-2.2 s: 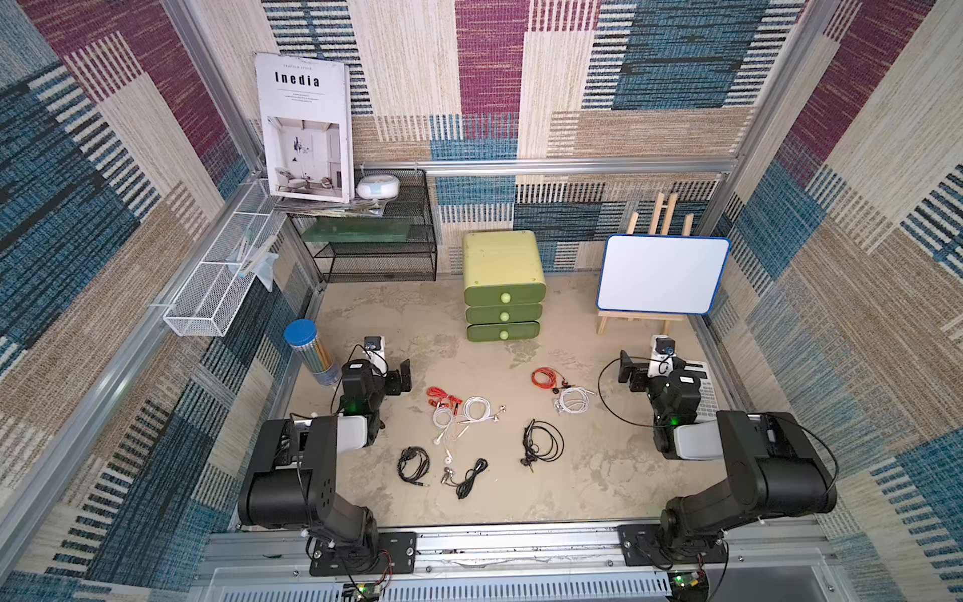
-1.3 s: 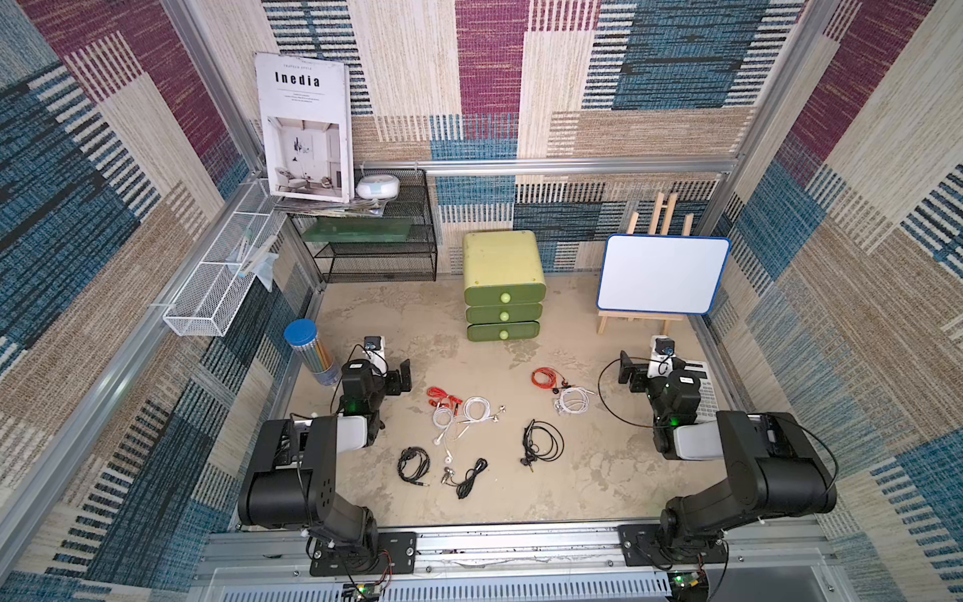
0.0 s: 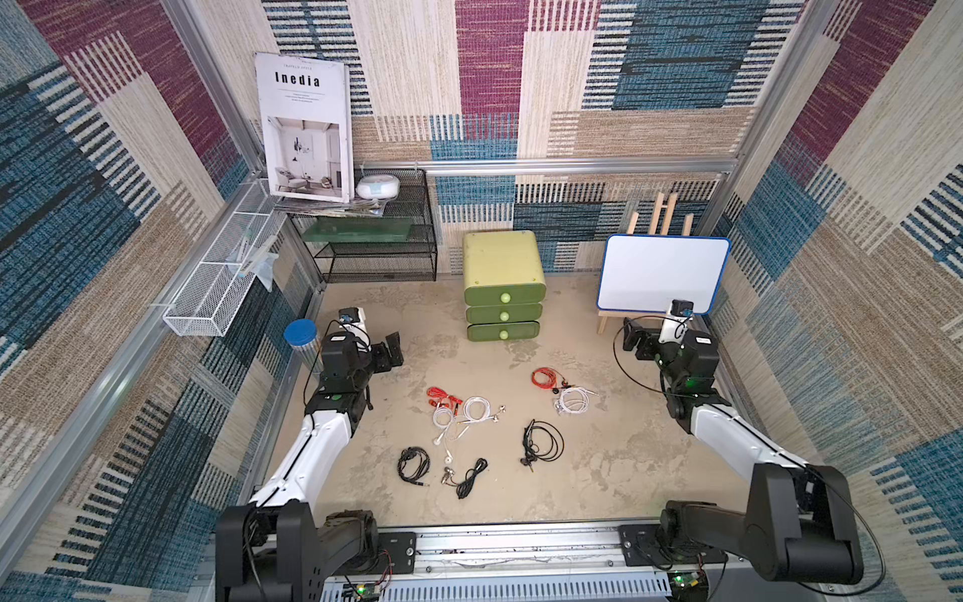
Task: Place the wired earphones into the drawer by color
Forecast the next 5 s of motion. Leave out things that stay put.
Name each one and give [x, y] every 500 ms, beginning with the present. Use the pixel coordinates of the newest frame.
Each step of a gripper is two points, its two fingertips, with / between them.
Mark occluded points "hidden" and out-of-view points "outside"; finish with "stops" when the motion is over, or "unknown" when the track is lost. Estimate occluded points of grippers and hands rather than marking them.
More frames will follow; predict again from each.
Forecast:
green drawer with round knob: [504, 272] [504, 272] [504, 272] [504, 272] [504, 272] [504, 272] [504, 272] [504, 272] [503, 273] [502, 280] [499, 293]
robot's left gripper: [360, 341]/[398, 335] [385, 357]/[415, 343] [424, 355]/[459, 348] [457, 338]/[492, 331] [482, 314]/[511, 307] [494, 307]/[517, 301] [498, 303]/[513, 299] [500, 299]/[512, 295] [502, 300]/[511, 297] [498, 308]/[507, 305] [497, 321]/[506, 319]
robot's right gripper: [626, 319]/[663, 321] [614, 321]/[645, 318] [610, 334]/[636, 336] stops

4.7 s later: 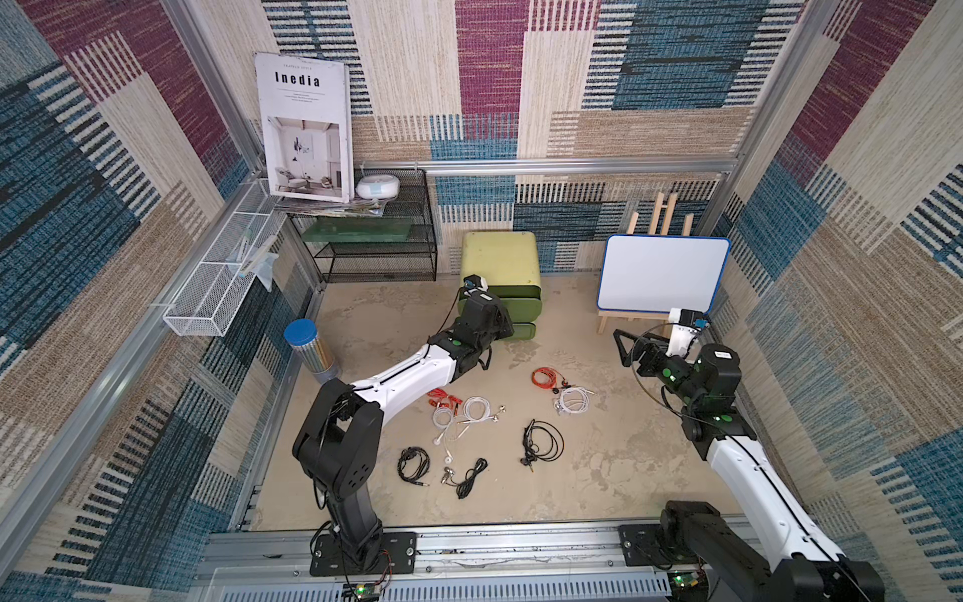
green drawer with round knob: [501, 284] [498, 301] [496, 309] stops
coiled red earphones: [548, 379] [548, 379] [548, 379] [548, 379] [548, 379] [548, 379] [548, 379] [548, 378] [549, 378] [558, 367] [567, 334]
robot's left gripper: [498, 314]/[507, 312] [494, 330]/[503, 328] [490, 340]/[499, 338] [474, 348]/[502, 341] [438, 366]/[477, 363] [425, 386]/[464, 396] [421, 386]/[461, 397] [420, 386]/[460, 397] [419, 385]/[459, 396] [417, 384]/[457, 394] [411, 386]/[452, 396]
robot's right gripper: [615, 331]/[643, 334] [615, 332]/[643, 335] [616, 332]/[643, 335] [610, 336]/[636, 338] [580, 343]/[601, 342] [550, 362]/[571, 361] [542, 376]/[560, 373] [546, 373]/[553, 371] [550, 374]/[552, 374] [560, 364]/[562, 364] [572, 332]/[574, 332]

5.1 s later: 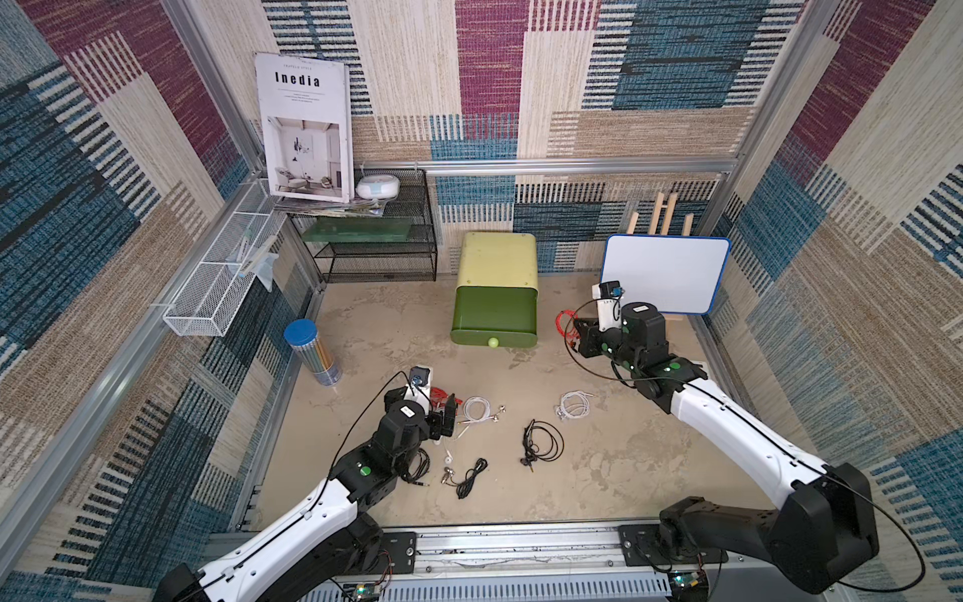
coiled red earphones: [569, 327] [540, 293] [507, 296] [498, 308] [489, 319] [481, 328] stops
robot's left gripper: [411, 387]/[452, 396] [411, 386]/[452, 396] [411, 386]/[452, 395] [409, 386]/[450, 394] [400, 386]/[443, 391] [395, 392]/[435, 385] [406, 402]/[439, 385] [414, 400]/[440, 386] [423, 395]/[442, 385] [433, 389]/[444, 384] [440, 386]/[447, 383]
robot's right gripper: [574, 322]/[576, 321] [545, 287]/[547, 286] [511, 289]/[513, 288] [507, 296]/[512, 294] [527, 308]/[545, 303] [563, 358]/[585, 351] [569, 358]/[592, 351] stops

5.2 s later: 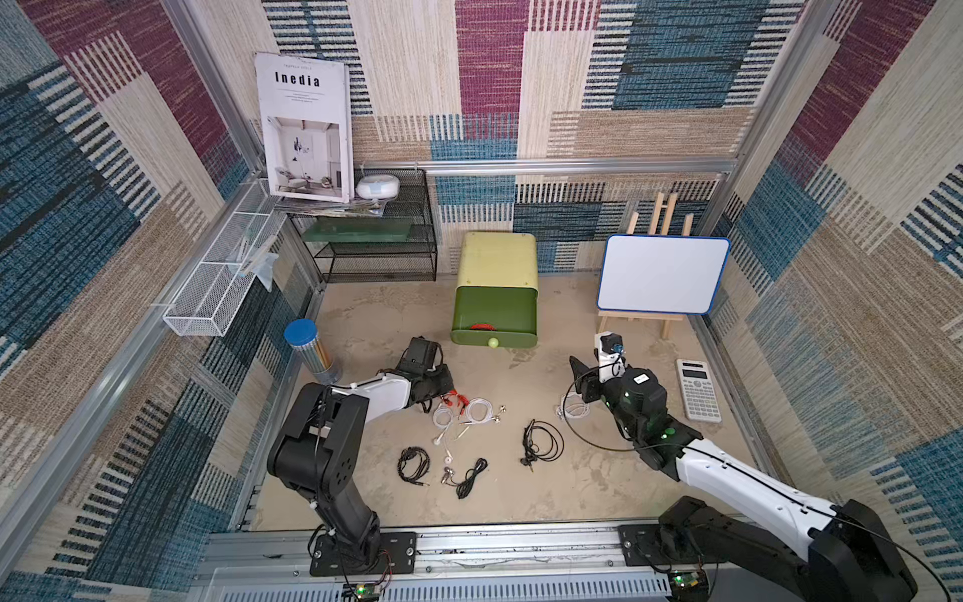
bundled red earphones: [453, 397] [450, 395] [445, 391] [438, 379] [439, 351] [456, 317] [477, 299] [483, 308] [481, 319] stops
robot's left gripper: [443, 384]/[447, 383] [443, 383]/[445, 383] [435, 370]/[437, 370] [424, 361]/[426, 360] [426, 332]/[428, 331] [443, 297]/[446, 297] [468, 278]/[470, 277] [475, 284]/[477, 284] [467, 282]/[484, 278] [431, 322]/[467, 316] [425, 362]/[459, 359]
robot's right gripper: [571, 358]/[594, 352] [571, 358]/[595, 351] [572, 357]/[596, 351] [573, 357]/[597, 350] [573, 357]/[598, 350] [574, 357]/[598, 351] [575, 357]/[599, 351] [576, 356]/[600, 350] [577, 356]/[601, 350] [561, 355]/[583, 345] [545, 348]/[564, 339]

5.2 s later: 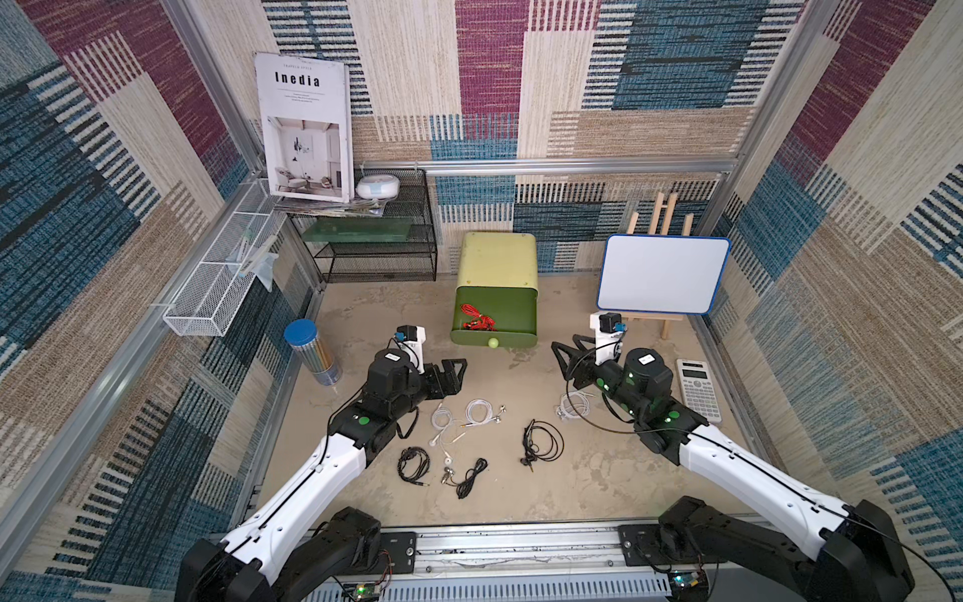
green drawer with round knob: [495, 313] [495, 313] [495, 313] [495, 311] [496, 309] [496, 306] [498, 299] [498, 294] [499, 289] [499, 282] [500, 277]
coiled red earphones: [481, 328] [481, 328] [481, 328] [482, 326] [482, 322] [483, 318] [484, 312] [486, 306] [487, 301] [487, 294] hidden
bundled red earphones: [477, 318] [477, 318] [477, 318] [477, 316] [477, 313] [477, 311] [478, 304] [480, 300] [481, 295] [482, 288] hidden
robot's left gripper: [434, 366]/[465, 362] [465, 360]/[487, 354] [476, 354]/[493, 348] [486, 345]/[496, 341] [491, 342]/[499, 339] [490, 335]/[498, 332] [492, 327]/[500, 324] [493, 322]/[501, 320] [493, 317]/[503, 314] [493, 311]/[503, 307] [494, 300]/[503, 296]
robot's right gripper: [552, 344]/[573, 338] [568, 345]/[591, 339] [578, 346]/[603, 340] stops

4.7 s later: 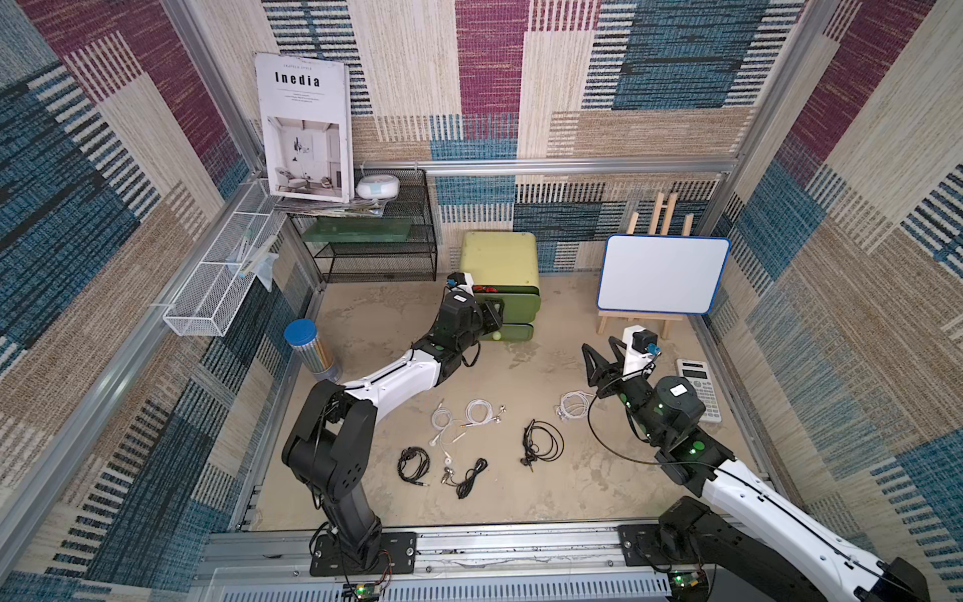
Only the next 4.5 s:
robot's left gripper: [493, 306]/[503, 302] [493, 298]/[503, 294] [494, 296]/[506, 292] [484, 318]/[504, 309] [487, 327]/[507, 316] [493, 322]/[509, 312] stops

